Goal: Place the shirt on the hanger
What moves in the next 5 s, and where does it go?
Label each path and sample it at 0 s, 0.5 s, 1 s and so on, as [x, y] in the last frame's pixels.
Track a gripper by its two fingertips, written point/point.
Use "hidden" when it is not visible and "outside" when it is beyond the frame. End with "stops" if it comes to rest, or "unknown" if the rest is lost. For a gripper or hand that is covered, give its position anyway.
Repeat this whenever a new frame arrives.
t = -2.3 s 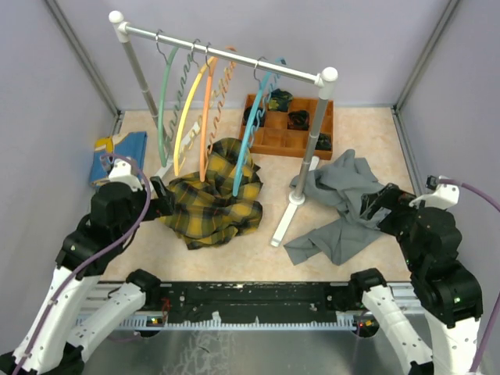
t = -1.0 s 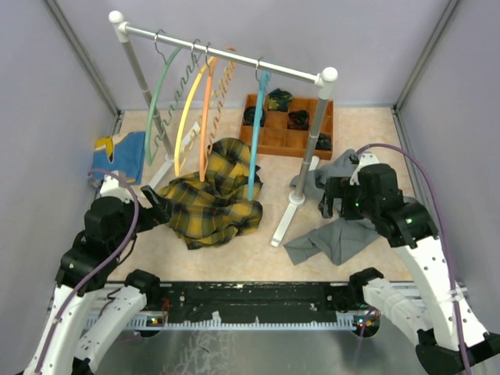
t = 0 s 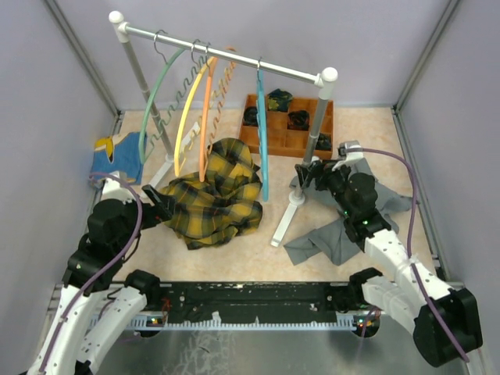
yellow plaid shirt: [214, 198] [214, 198] [214, 198] [214, 198] [214, 198] [214, 198] [214, 198] [206, 197] [192, 194] [187, 188] [185, 185]
blue hanger: [262, 127] [264, 123] [277, 120] [295, 118] [313, 115] [311, 113] [309, 112] [310, 113] [311, 113] [308, 116] [306, 117]
white and metal clothes rack: [227, 123] [227, 122] [236, 121] [248, 119] [260, 117] stops
green hanger: [166, 100] [164, 98] [174, 96] [188, 94] [203, 92] [201, 92] [202, 91] [204, 91] stops
yellow hanger: [195, 110] [195, 109] [206, 108] [222, 106] [238, 105] stops
orange hanger: [213, 112] [214, 111] [224, 109] [240, 108] [255, 106] stops
robot's left gripper: [150, 204]/[174, 196] [151, 204]/[175, 196] [152, 204]/[175, 196] [153, 204]/[176, 196] [156, 203]/[180, 195] [176, 214]/[197, 204] [184, 217]/[195, 210] [169, 198]/[169, 198] [165, 176]/[165, 176] [163, 153]/[163, 153] [159, 146]/[159, 146]
robot's right gripper: [297, 165]/[322, 160] [297, 161]/[310, 155] [300, 148]/[307, 146] [318, 145]/[324, 144] [330, 153]/[348, 152] [324, 168]/[348, 167] [323, 193]/[346, 196] [325, 198]/[348, 202] [314, 206]/[336, 202] [297, 212]/[316, 207] [232, 245]/[251, 231]

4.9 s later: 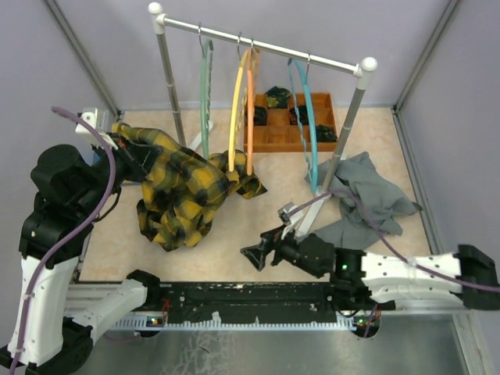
yellow plaid shirt: [185, 185] [185, 185] [187, 191] [206, 216] [223, 228] [229, 230] [242, 234] [236, 237] [233, 239] [235, 240] [237, 240]
blue hanger: [306, 117] [304, 118] [301, 119] [299, 118] [297, 117] stops
robot's left gripper: [159, 146]/[159, 146] [159, 146]/[159, 146] [153, 151]/[153, 151] [152, 171]/[152, 171] [179, 178]/[179, 178] [185, 179]/[185, 179] [199, 177]/[199, 177] [146, 176]/[167, 166] [143, 192]/[169, 184] [183, 207]/[204, 202] [202, 223]/[222, 220]
robot's right gripper: [242, 247]/[260, 233] [198, 220]/[220, 208] [215, 208]/[215, 208] [238, 220]/[238, 220] [263, 225]/[264, 225] [275, 221]/[275, 221] [269, 194]/[269, 194] [219, 219]/[219, 219] [231, 234]/[241, 215] [276, 222]/[293, 213] [289, 222]/[306, 218]

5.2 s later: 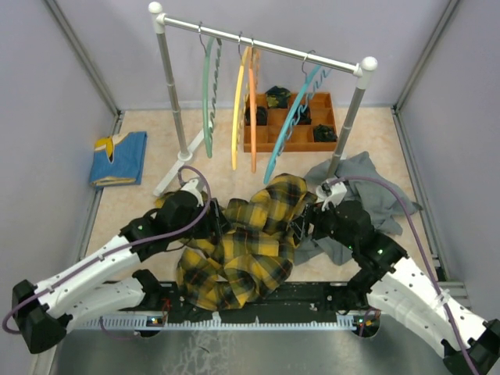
yellow plaid shirt: [238, 241] [217, 223] [203, 217] [201, 216] [200, 216] [200, 216] [199, 216] [199, 217] [198, 219] [201, 223] [202, 223]
blue hanger: [295, 116] [296, 117] [297, 118] [299, 119] [301, 118] [303, 118] [306, 118] [308, 117] stops
robot's left gripper: [214, 227]/[231, 225] [181, 195]/[181, 195] [149, 188]/[168, 180] [180, 193]/[195, 190] [223, 209]/[242, 210] [221, 203]/[245, 205] [228, 196]/[250, 198] [230, 196]/[235, 196] [217, 203]/[217, 203] [214, 207]/[214, 207] [214, 207]/[214, 207]
robot's right gripper: [289, 222]/[306, 218] [288, 226]/[304, 220] [287, 226]/[302, 220] [287, 229]/[302, 223] [283, 229]/[299, 226] [281, 239]/[295, 237] [286, 244]/[301, 242] [287, 237]/[301, 236] [283, 225]/[297, 218] [255, 234]/[265, 218] [241, 210]/[254, 198]

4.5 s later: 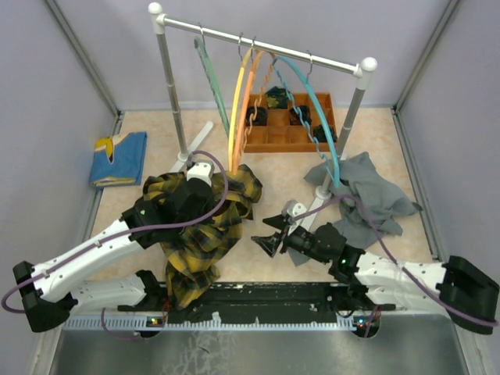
yellow plaid shirt: [202, 223] [202, 223] [204, 229] [214, 232] [221, 215] [240, 167] [239, 172] [249, 215] [252, 228] [255, 241] [255, 241]
blue hanger: [311, 114] [311, 115] [311, 116] [322, 118] [312, 112] [313, 115] [314, 115] [313, 116] [311, 117] [309, 119] [319, 116]
yellow hanger: [239, 105] [240, 105] [243, 104] [248, 103] stops
orange hanger: [249, 107] [250, 107] [254, 107] [258, 106] [262, 105] stops
robot's left gripper: [214, 207]/[214, 207] [214, 207]/[214, 207] [208, 206]/[208, 206] [206, 212]/[206, 212] [195, 149]/[195, 149] [184, 61]/[184, 61] [194, 35]/[194, 35] [202, 171]/[202, 171] [218, 216]/[218, 216] [228, 215]/[228, 216] [222, 222]/[240, 227]
robot's right gripper: [253, 234]/[263, 219] [240, 208]/[253, 197] [244, 199]/[245, 198] [261, 211]/[261, 211] [263, 156]/[263, 156] [269, 71]/[270, 70] [270, 80]/[270, 79] [256, 202]/[257, 201] [270, 226]/[271, 226] [273, 224]/[279, 221] [274, 233]/[288, 222]

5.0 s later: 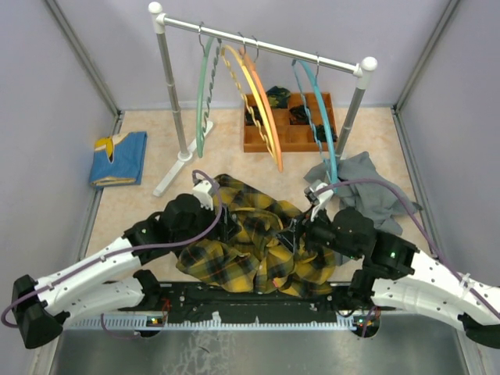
blue hanger: [319, 116] [318, 116] [317, 116] [316, 117] [308, 118] [302, 120] [303, 120] [306, 121] [305, 121] [304, 119] [301, 119]
robot's left gripper: [222, 222]/[240, 227] [204, 221]/[226, 224] [201, 228]/[225, 230] [197, 226]/[222, 226] [199, 219]/[224, 222] [201, 218]/[225, 223] [196, 216]/[220, 220] stops
robot's right gripper: [274, 233]/[288, 221] [298, 236]/[317, 231] [319, 232]/[335, 232] [372, 198]/[388, 196] [309, 153]/[345, 147] [306, 115]/[333, 116] [293, 111]/[318, 112] [315, 113]/[330, 114] [317, 115]/[341, 116] [315, 98]/[346, 100] [283, 99]/[317, 101]

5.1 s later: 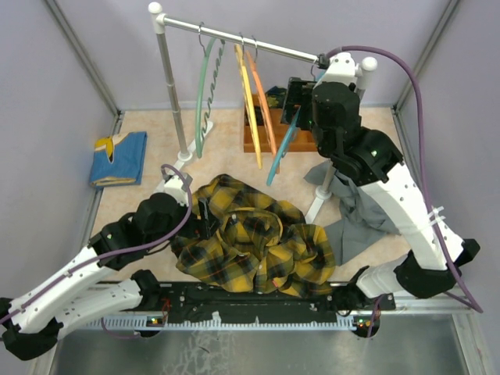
blue hanger: [301, 120] [319, 123] [319, 117] [322, 118] [332, 126] [347, 171] [354, 219] [339, 244] [327, 248] [318, 243] [317, 239]
robot's left gripper: [197, 217]/[221, 221] [198, 218]/[221, 223] [198, 219]/[221, 223] [197, 218]/[221, 223] [194, 209]/[219, 213] [199, 214]/[222, 219] [206, 226]/[225, 228] [211, 234]/[222, 234] [221, 230]/[221, 230] [225, 212]/[225, 212] [218, 228]/[223, 229]
robot's right gripper: [287, 101]/[320, 103] [316, 105]/[339, 108] [313, 111]/[331, 111] [316, 110]/[319, 110] [329, 116]/[332, 115] [354, 174]/[356, 173] [358, 227]/[360, 226] [342, 247]/[343, 246] [332, 251]/[333, 250] [315, 242]/[316, 240] [318, 239]/[320, 238]

